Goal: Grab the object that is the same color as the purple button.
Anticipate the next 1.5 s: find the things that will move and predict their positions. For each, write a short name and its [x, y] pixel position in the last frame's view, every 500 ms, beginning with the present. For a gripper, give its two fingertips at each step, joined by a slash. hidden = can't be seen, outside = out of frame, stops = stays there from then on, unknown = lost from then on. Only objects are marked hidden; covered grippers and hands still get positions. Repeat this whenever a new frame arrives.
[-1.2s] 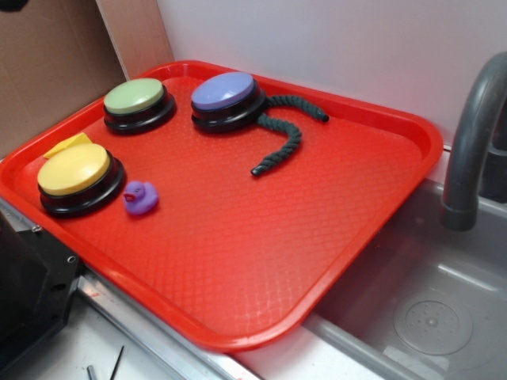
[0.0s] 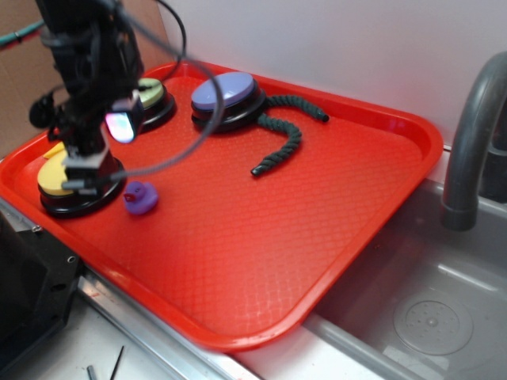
purple rubber duck: [141, 198] [141, 198] [142, 196] [137, 183]
robot's right gripper: [133, 132]/[111, 175] [139, 176]/[115, 220] [167, 186]/[148, 224] [161, 191]/[145, 220]

